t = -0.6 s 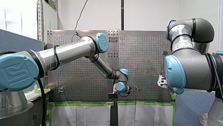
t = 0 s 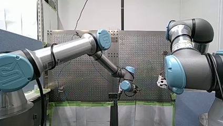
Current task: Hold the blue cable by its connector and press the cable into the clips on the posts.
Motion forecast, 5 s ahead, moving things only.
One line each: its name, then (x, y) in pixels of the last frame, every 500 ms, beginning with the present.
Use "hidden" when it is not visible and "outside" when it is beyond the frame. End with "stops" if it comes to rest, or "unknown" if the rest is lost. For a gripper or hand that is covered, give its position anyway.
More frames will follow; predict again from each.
robot's left gripper: (136, 90) (139, 91) (139, 91) (136, 91) (137, 91) (143, 85) (137, 79) (131, 75) (128, 72) (123, 68) (119, 63)
robot's right gripper: (162, 81) (162, 81) (161, 81) (161, 81) (161, 81) (161, 81) (161, 82) (159, 82) (157, 82) stops

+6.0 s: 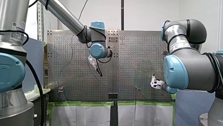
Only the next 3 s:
robot's left gripper: (109, 53) (104, 57) (99, 71) stops
robot's right gripper: (155, 82) (153, 80) (149, 75) stops

